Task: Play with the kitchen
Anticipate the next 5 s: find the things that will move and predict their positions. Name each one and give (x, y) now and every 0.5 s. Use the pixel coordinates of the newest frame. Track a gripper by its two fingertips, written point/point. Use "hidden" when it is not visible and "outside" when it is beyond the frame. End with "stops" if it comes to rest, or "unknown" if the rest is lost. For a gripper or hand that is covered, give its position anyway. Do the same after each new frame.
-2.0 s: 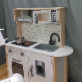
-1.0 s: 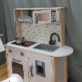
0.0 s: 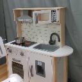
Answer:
gripper: (6, 40)/(9, 47) (8, 43)/(10, 50) (9, 45)/(11, 52) (10, 48)/(11, 55) (11, 51)/(11, 57) (15, 55)/(14, 61) (18, 58)/(18, 64) (19, 57)/(19, 64) (19, 57)/(19, 64) (19, 58)/(20, 62) (17, 61)/(17, 61)

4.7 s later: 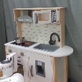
white oven door with window and grey handle: (18, 70) (16, 70) (15, 71) (13, 72) (11, 72) (9, 72) (8, 72) (7, 72) (9, 72) (10, 72) (11, 72)
gripper: (20, 60)/(20, 60) (16, 61)/(16, 61) (14, 62)/(14, 62) (12, 62)/(12, 62) (10, 63)/(10, 63) (8, 63)/(8, 63) (6, 63)/(6, 63) (5, 60)/(5, 64) (4, 58)/(5, 65) outside/(1, 63) outside

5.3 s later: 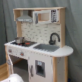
gripper: outside outside outside outside outside outside outside/(0, 46) (2, 41)/(2, 47) (5, 41)/(4, 47) (7, 43)/(6, 48) (8, 47)/(7, 52)

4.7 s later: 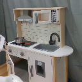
gripper: (8, 44)/(7, 49) (9, 48)/(8, 53) (12, 50)/(11, 54) (13, 52)/(14, 55) (15, 54)/(16, 56) (16, 55)/(16, 56) (18, 56)/(18, 56) (18, 59)/(18, 59) (21, 60)/(21, 60) (21, 62)/(21, 62) (22, 63)/(22, 63)

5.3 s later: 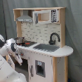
white oven door with window and grey handle: (12, 72) (12, 72) (11, 72) (9, 72) (8, 72) (6, 72) (5, 72) (4, 72) (3, 71) stops
gripper: (21, 64)/(21, 64) (18, 64)/(18, 64) (15, 65)/(15, 65) (13, 65)/(13, 65) (11, 65)/(11, 65) (7, 65)/(7, 65) (3, 67)/(3, 67) (3, 66)/(3, 66) (3, 63)/(1, 69) (3, 62)/(1, 67) (2, 60)/outside

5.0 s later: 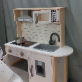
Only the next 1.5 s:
gripper: (2, 60)/outside (2, 58)/outside (4, 56)/(1, 62) (5, 55)/(3, 61)

